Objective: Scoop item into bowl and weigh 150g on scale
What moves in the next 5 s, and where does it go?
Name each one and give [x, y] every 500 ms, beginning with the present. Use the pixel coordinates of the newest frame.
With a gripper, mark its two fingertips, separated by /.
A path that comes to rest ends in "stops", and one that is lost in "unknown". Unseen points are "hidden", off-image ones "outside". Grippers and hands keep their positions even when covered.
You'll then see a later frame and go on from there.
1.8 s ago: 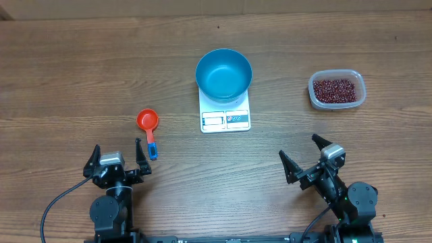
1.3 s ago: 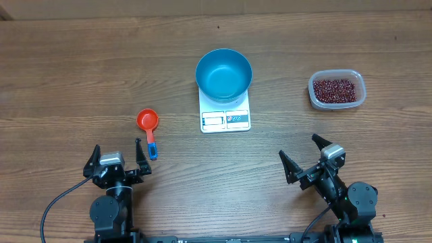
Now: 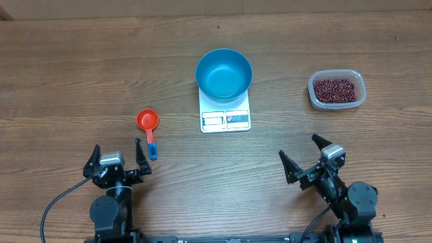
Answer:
robot's left gripper: [100, 146]/[137, 141] [100, 146]/[137, 141] [99, 147]/[135, 141] [100, 146]/[137, 141] [101, 146]/[138, 141] [101, 149]/[138, 144] [96, 132]/[134, 127] [98, 111]/[135, 108] [108, 118]/[142, 115] [113, 120]/[146, 118] [119, 125]/[149, 123]

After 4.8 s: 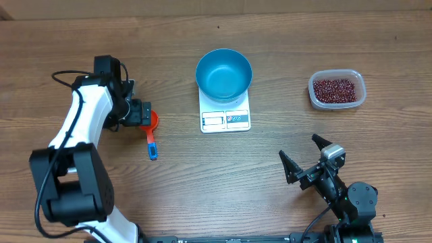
red measuring scoop with blue handle tip: [149, 130] [149, 131] [149, 132] [147, 132] [146, 132] [147, 134] [144, 114] [151, 107] [165, 108] [171, 103] [172, 100]
robot's left gripper: [117, 124]/[148, 122] [121, 126]/[151, 124] [123, 129]/[152, 127] [129, 129]/[145, 127] [137, 125]/[138, 125] [139, 127]/[139, 127] [133, 108]/[133, 108] [140, 108]/[140, 108] [152, 110]/[152, 109] [154, 104]/[154, 103] [154, 102]/[154, 102]

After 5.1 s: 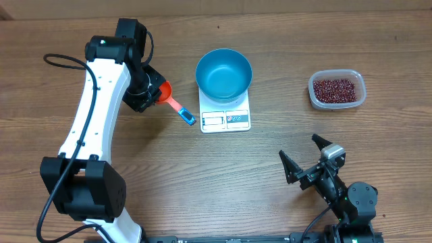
red measuring scoop with blue handle tip: [172, 100] [184, 99] [197, 99] [205, 99] [210, 100] [214, 102] [216, 104] [231, 100] [243, 93] [256, 93] [264, 93]
robot's left gripper: [154, 102]/[154, 102] [162, 99]/[162, 99] [178, 100]/[178, 100] [185, 100]/[186, 100] [190, 101]/[190, 101] [195, 104]/[195, 103] [195, 108]/[195, 108] [213, 106]/[213, 106] [228, 102]/[228, 102] [249, 100]/[249, 99] [248, 101]/[248, 100]
robot's right gripper: [282, 151]/[312, 136] [282, 150]/[312, 135] [282, 149]/[311, 135] [285, 144]/[313, 129] [274, 122]/[297, 108] [261, 115]/[272, 99] [264, 106]/[272, 101] [266, 100]/[273, 101] [266, 99]/[273, 101] [268, 99]/[272, 101] [270, 99]/[272, 100]

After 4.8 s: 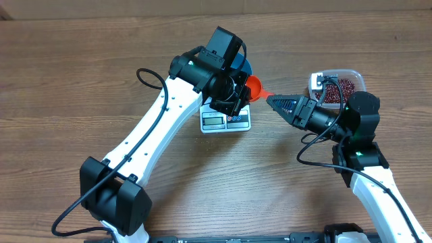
red measuring scoop with blue handle tip: [264, 93] [264, 93] [264, 94] [267, 99] [276, 106] [286, 111] [292, 112] [299, 113] stops
robot's left gripper: [248, 101]/[248, 100] [248, 101]/[248, 101] [240, 119]/[254, 85] [232, 113]/[253, 83] [218, 112]/[251, 100] [208, 107]/[222, 107] [216, 104]/[216, 104] [231, 116]/[231, 116] [231, 118]/[231, 118] [232, 116]/[232, 116] [232, 121]/[232, 121]
robot's right gripper: [269, 99]/[272, 100] [272, 99]/[272, 99] [272, 99]/[272, 99] [274, 105]/[274, 105] [278, 110]/[278, 110] [288, 112]/[289, 112] [292, 114]/[292, 114] [300, 116]/[300, 116] stops

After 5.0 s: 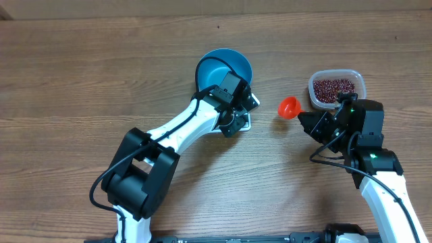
robot's left gripper: [232, 121]/[232, 121] [229, 115]/[230, 115] [229, 115]/[229, 115] [229, 117]/[229, 118] [229, 118]/[229, 118] [229, 118]/[229, 118] [229, 119]/[229, 119] [228, 122]/[228, 123] [228, 118]/[228, 118] [232, 107]/[232, 107] [227, 106]/[228, 106]

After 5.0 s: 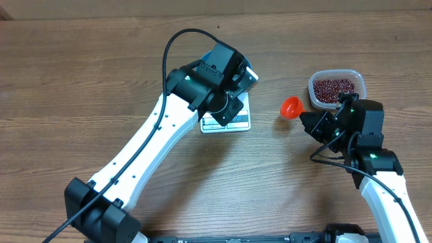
red measuring scoop with blue handle tip: [302, 113] [304, 114] [311, 109] stops
robot's left gripper: [227, 106]/[228, 106] [227, 101]/[227, 102] [226, 109]/[226, 110] [228, 129]/[228, 129] [230, 130]/[230, 130] [229, 124]/[229, 124] [227, 120]/[227, 120] [228, 119]/[228, 119] [229, 117]/[229, 117] [229, 118]/[229, 119] [227, 125]/[228, 125]
robot's right gripper: [303, 116]/[303, 116] [305, 116]/[305, 116] [310, 110]/[310, 110] stops

